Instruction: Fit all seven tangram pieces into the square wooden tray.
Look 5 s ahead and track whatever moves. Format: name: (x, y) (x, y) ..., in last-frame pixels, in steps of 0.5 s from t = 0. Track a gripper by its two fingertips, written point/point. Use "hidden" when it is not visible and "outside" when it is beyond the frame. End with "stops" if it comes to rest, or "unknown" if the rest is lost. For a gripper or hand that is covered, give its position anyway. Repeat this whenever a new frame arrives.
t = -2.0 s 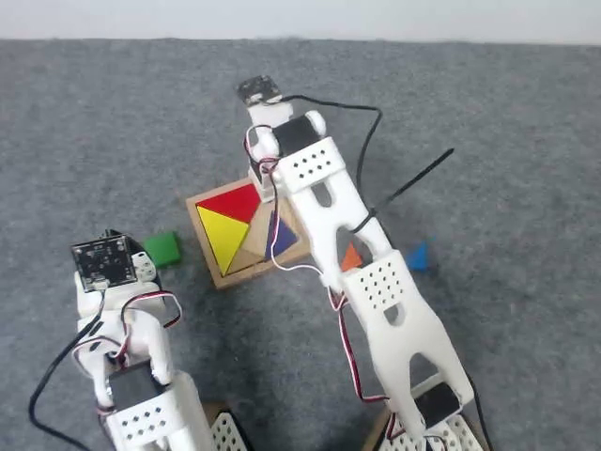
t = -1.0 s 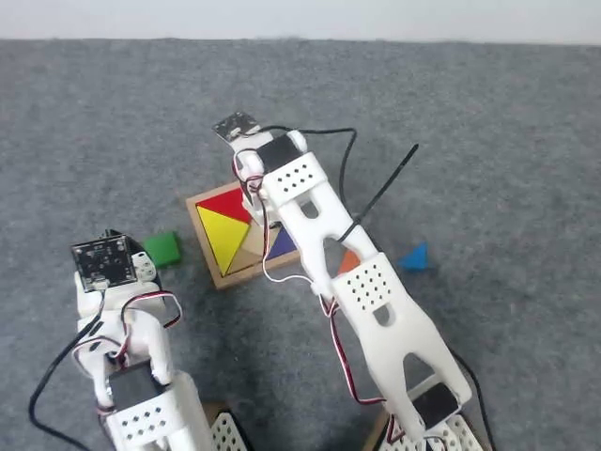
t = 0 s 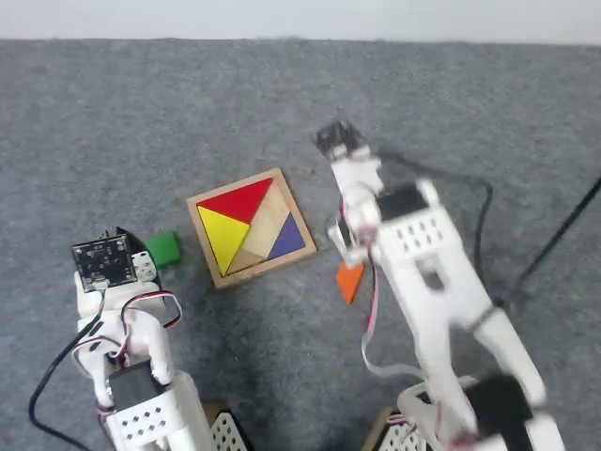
green square: (161, 250) (161, 250) (161, 250) (159, 248) (157, 247) (155, 245) (154, 242) (153, 240) (153, 238) (155, 237) (157, 234)
left gripper: (105, 234)/(119, 228) (103, 240)/(124, 240) (111, 239)/(134, 237) (120, 244)/(147, 240) (130, 250)/(160, 244) (137, 254)/(170, 246) (137, 252)/(173, 240) (137, 251)/(176, 234) (138, 248)/(175, 231) (140, 244)/(172, 231) (141, 239)/(170, 228)
right gripper: (347, 222)/(357, 218) (362, 246)/(371, 241) stops

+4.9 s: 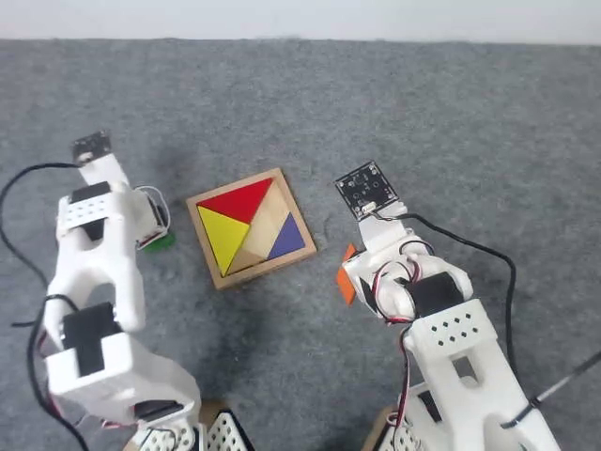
green square: (157, 236) (159, 226) (166, 224) hidden hidden hidden hidden hidden hidden hidden hidden
left gripper: (141, 241)/(169, 230) (144, 230)/(173, 221) (152, 225)/(182, 219) (154, 224)/(184, 217) (167, 222)/(197, 218) (221, 221)/(250, 225) (243, 227)/(272, 234) (245, 233)/(275, 242) (240, 234)/(270, 242) (233, 232)/(263, 238) (230, 230)/(262, 235)

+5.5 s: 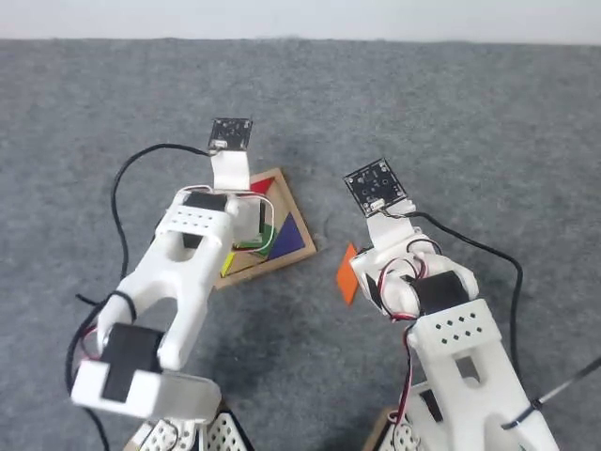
small blue triangle: hidden hidden hidden hidden hidden hidden hidden (417, 248) (417, 247) (418, 245) (395, 247)
left gripper: (227, 228)/(260, 231) (237, 223)/(269, 226) (191, 209)/(226, 213) (189, 219)/(218, 223) (186, 223)/(212, 227) (184, 224)/(210, 227) (185, 224)/(210, 227) (186, 224)/(210, 227) (186, 224)/(210, 226) (186, 224)/(210, 226) (166, 225)/(191, 226)
right gripper: (372, 247)/(381, 242) (372, 247)/(381, 242) (375, 257)/(386, 252) (402, 248)/(416, 248) (410, 246)/(429, 249) (408, 246)/(431, 250) (406, 244)/(432, 249) (404, 242)/(433, 248) (405, 241)/(433, 245) (406, 240)/(431, 241) (390, 252)/(404, 235)

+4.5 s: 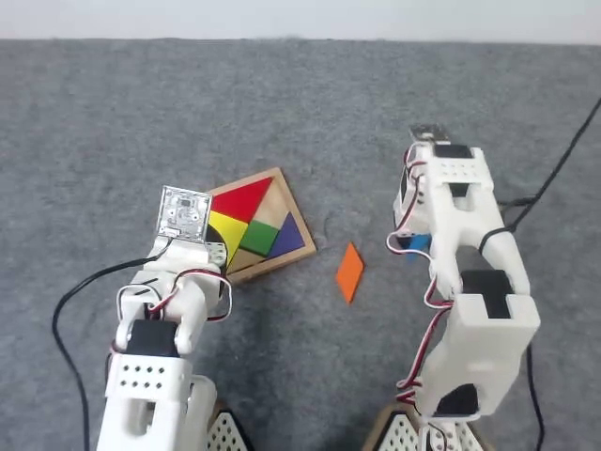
green square: (259, 239) (259, 239) (259, 239) (259, 239) (259, 239) (259, 239) (259, 239) (259, 239) (255, 246) (253, 249) (252, 250)
small blue triangle: (418, 245) (395, 247) (311, 205) hidden hidden hidden (271, 209) (271, 209) (271, 224) (269, 226) (266, 224)
left gripper: (186, 224)/(210, 226) (166, 225)/(191, 226) (137, 235)/(158, 238) stops
right gripper: (406, 240)/(431, 241) (390, 252)/(404, 235) (315, 214)/(316, 193) (294, 198)/(305, 185) (273, 182)/(293, 178) (270, 183)/(290, 179) (273, 188)/(290, 181) (270, 189)/(284, 182) (263, 211)/(274, 203) (265, 207)/(275, 200) (269, 195)/(279, 190)

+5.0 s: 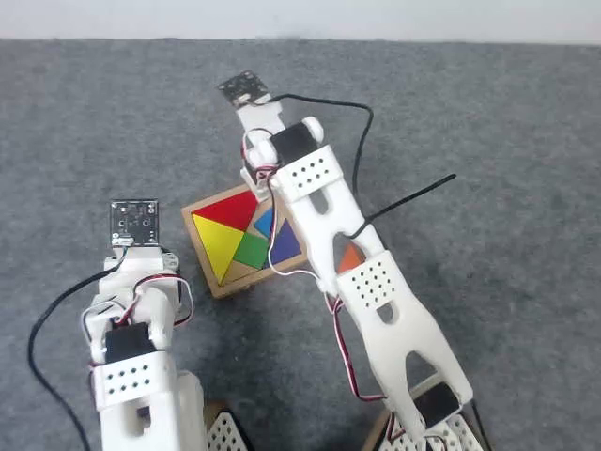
square wooden tray: (246, 236) (243, 238) (240, 240) (239, 241) (239, 241) (239, 241) (244, 238) (252, 254) stops
red triangle: (234, 210) (230, 212) (227, 215) (226, 215) (226, 215) (226, 215) (237, 211) (253, 225) (256, 229) stops
purple triangle: (284, 247) (281, 248) (278, 250) (278, 250) (278, 250) (278, 250) (279, 254) (280, 281) (280, 288) stops
green square: (252, 250) (250, 253) (247, 255) (247, 256) (247, 256) (247, 256) (248, 254) (249, 272) stops
small blue triangle: (266, 224) (259, 227) (253, 231) (252, 232) (252, 232) (252, 232) (257, 231) (265, 251) (267, 256) stops
right gripper: (269, 195)/(279, 190) (261, 209)/(272, 202) (254, 222)/(264, 215) (265, 207)/(276, 200) (262, 216)/(272, 209) (268, 213)/(278, 207) (275, 214)/(285, 211) (283, 241)/(294, 244) (285, 229)/(297, 232) (349, 257)/(330, 263) (366, 268)/(344, 274)

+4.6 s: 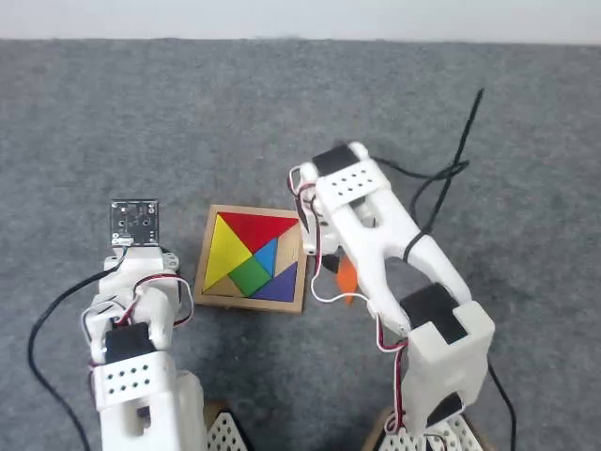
orange parallelogram: (350, 273) (355, 273) (360, 273) (361, 272) (350, 265) (308, 241) (272, 231) (277, 247) (276, 251) stops
right gripper: (364, 265)/(338, 272) (367, 269)/(345, 274) (369, 272)/(352, 276) (369, 270)/(354, 272) (359, 256)/(343, 257) (317, 232)/(301, 232) (282, 227)/(266, 226) (289, 247)/(270, 247) (294, 252)/(277, 252) (298, 249)/(285, 248) (296, 244)/(284, 243)

